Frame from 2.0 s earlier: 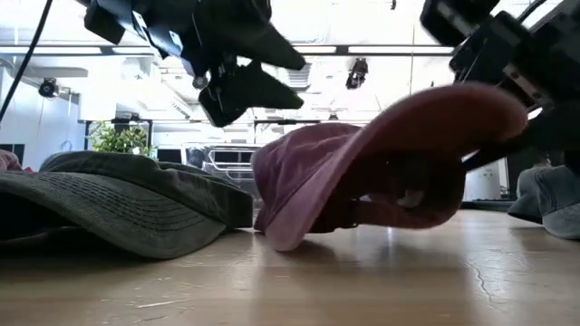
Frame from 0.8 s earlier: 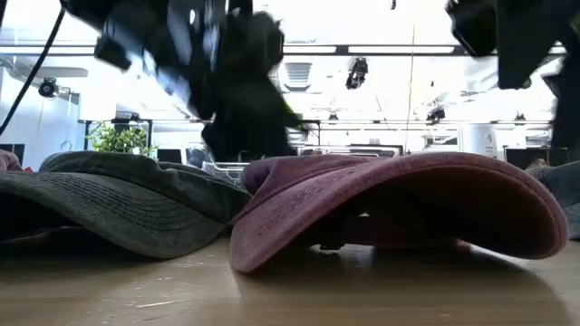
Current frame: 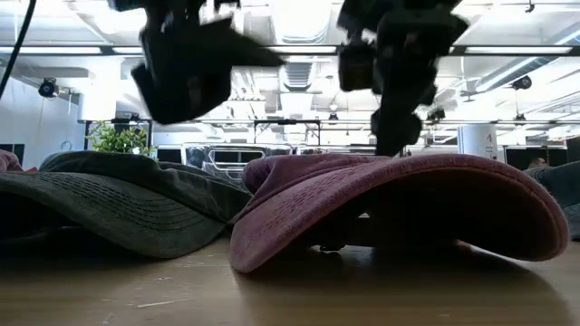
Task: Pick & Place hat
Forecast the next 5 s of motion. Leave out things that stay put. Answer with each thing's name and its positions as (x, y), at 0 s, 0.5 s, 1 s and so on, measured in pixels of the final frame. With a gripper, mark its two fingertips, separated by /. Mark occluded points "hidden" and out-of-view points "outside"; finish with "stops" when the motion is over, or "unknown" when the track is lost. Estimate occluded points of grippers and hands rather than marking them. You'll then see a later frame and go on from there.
pink baseball cap: (397, 210) (376, 197) (333, 168) (331, 174) (313, 169) (340, 167) (368, 103) (368, 82) (337, 126) (325, 154) (327, 164)
robot's left gripper: (286, 49)/outside (312, 199)/(369, 143) (246, 258)/(280, 243) (254, 257)/(287, 247) (263, 255)/(297, 244) (270, 204)/(304, 182) (242, 3)/outside outside (222, 53)/(245, 32) (227, 59)/(244, 47) (236, 50)/(252, 38)
robot's right gripper: (382, 139)/(379, 164) (372, 166)/(359, 195) (344, 99)/(330, 146) (354, 98)/(341, 145) (325, 104)/(313, 142) (340, 130)/(339, 130) (380, 44)/(380, 44) (362, 52)/(362, 52) (336, 109)/(336, 109) (316, 125)/(316, 125) (315, 141)/(315, 141)

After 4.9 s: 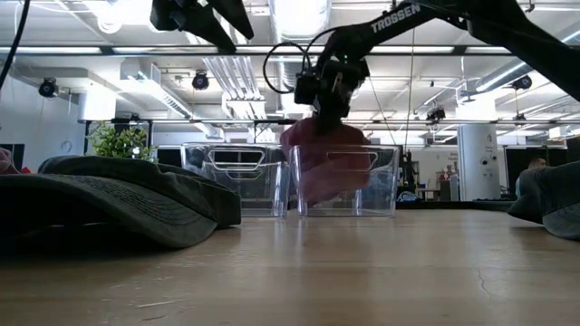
pink baseball cap: (326, 161) (328, 177) (322, 180) (324, 181) (324, 181) (324, 183) (313, 181) (311, 181) (310, 181) (318, 183) (328, 185)
clear plastic bin: (345, 180) (341, 180) (329, 180) (333, 181) (333, 181) (333, 181) (324, 181) (322, 180) (321, 180) (322, 180) (330, 179)
clear plastic bin: (237, 180) (232, 180) (221, 180) (221, 180) (221, 180) (221, 180) (217, 180) (204, 180) (198, 180) stops
robot's left gripper: (235, 49)/(251, 38) (236, 54)/(253, 42) (237, 58)/(254, 48) (237, 59)/(254, 50) (237, 60)/(253, 51) (234, 69)/(250, 61) (237, 70)/(254, 61) (238, 69)/(254, 60) (240, 65)/(257, 54) stops
robot's right gripper: (316, 135)/(316, 135) (315, 169)/(315, 169) (307, 163)/(306, 171) (317, 157)/(317, 166) (346, 148)/(349, 151) (349, 171)/(350, 172) (345, 175)/(343, 177) (341, 151)/(342, 151) (296, 145)/(300, 145) (307, 181)/(310, 182) (318, 170)/(318, 177)

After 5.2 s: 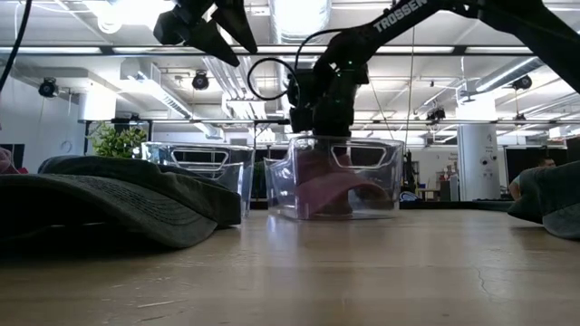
pink baseball cap: (332, 185) (326, 184) (324, 185) (324, 187) (324, 188) (329, 188) (340, 188) (352, 188) (344, 188) (337, 188) (329, 188)
clear plastic bin: (334, 178) (333, 178) (333, 178) (333, 178) (333, 178) (337, 178) (347, 177) (358, 176) (350, 177) (343, 178) (334, 181)
robot's left gripper: (238, 62)/(254, 51) (238, 62)/(254, 52) (238, 62)/(253, 52) (239, 61)/(255, 50) (240, 60)/(256, 49) (213, 77)/(223, 66) (136, 94)/(136, 81) (86, 115)/(77, 101) (95, 108)/(85, 91) (96, 106)/(86, 90) (98, 106)/(90, 89)
robot's right gripper: (321, 174)/(321, 181) (304, 125)/(307, 129) (295, 137)/(296, 146) (306, 171)/(310, 175) (300, 104)/(305, 110) (359, 113)/(361, 125) (383, 126)/(384, 144) (402, 105)/(401, 129) (395, 95)/(389, 113) (384, 166)/(376, 170) (342, 165)/(347, 167)

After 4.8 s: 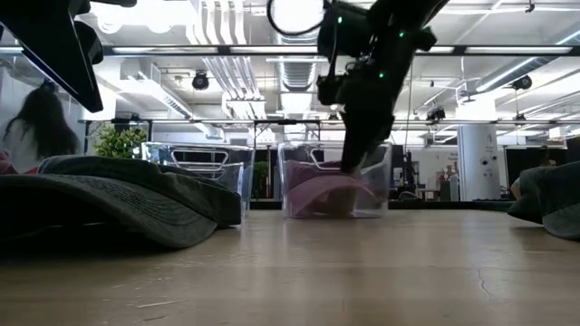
dark green baseball cap: (109, 201) (109, 201) (109, 201) (109, 201) (265, 201) (348, 201) (352, 201) (340, 201) (325, 179) (338, 140) (351, 101)
pink baseball cap: (2, 177) (2, 177) (2, 177) (2, 177) (102, 201) (162, 214) (169, 215) (164, 215) (156, 220) stops
dark grey-green baseball cap: (562, 201) (562, 201) (562, 201) (562, 201) (562, 201) (562, 201) (563, 204) (548, 208) (529, 201) stops
robot's left gripper: (97, 106)/(88, 89) (99, 106)/(91, 90) (68, 109)/(36, 91) outside (136, 228)/(122, 225) (233, 108)/(236, 98) (258, 113)/(258, 124) (272, 160)/(274, 166) (297, 162)/(300, 158) (299, 149)/(301, 145) (265, 46)/(274, 26)
robot's right gripper: (344, 171)/(348, 173) (333, 101)/(337, 110) (397, 92)/(396, 107) (429, 114)/(425, 137) (432, 99)/(425, 128) (520, 117)/(494, 138) (450, 133)/(482, 177) (407, 162)/(442, 203) (341, 144)/(367, 175) (334, 127)/(345, 143) (374, 32)/(374, 32)

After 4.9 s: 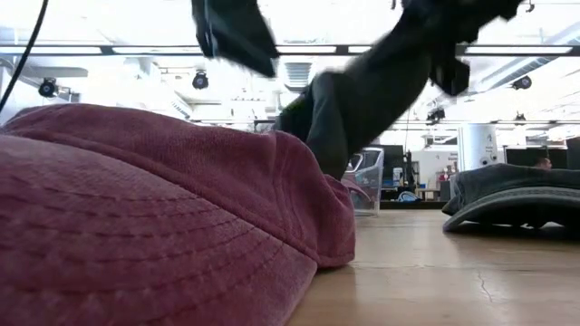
dark green baseball cap: (355, 107) (335, 76) (314, 44) (301, 28) (293, 21) (287, 15) (281, 9) (275, 3) (269, 3) (263, 5) (256, 0)
robot's left gripper: (272, 72)/(277, 56) (231, 5)/outside outside outside (282, 8)/outside (208, 11)/outside (244, 45)/(259, 26) outside outside outside outside
robot's right gripper: (367, 70)/(368, 70) outside outside outside outside outside outside outside outside outside outside

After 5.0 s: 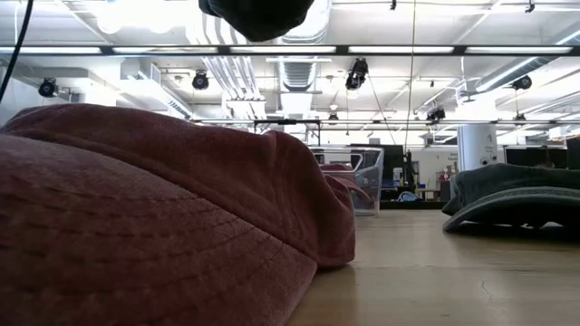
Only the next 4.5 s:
dark green baseball cap: (256, 0) (255, 0) (252, 2) (253, 3) (247, 28) (234, 70) (221, 112) hidden hidden hidden
robot's left gripper: outside outside outside outside outside outside (109, 20)/(112, 9) (102, 31)/(103, 18) (104, 31)/(105, 19) (103, 40)/(106, 29)
robot's right gripper: outside outside outside outside outside outside (226, 73)/(226, 74) (200, 123)/(201, 123) (174, 140)/(185, 147) (145, 122)/(165, 137)

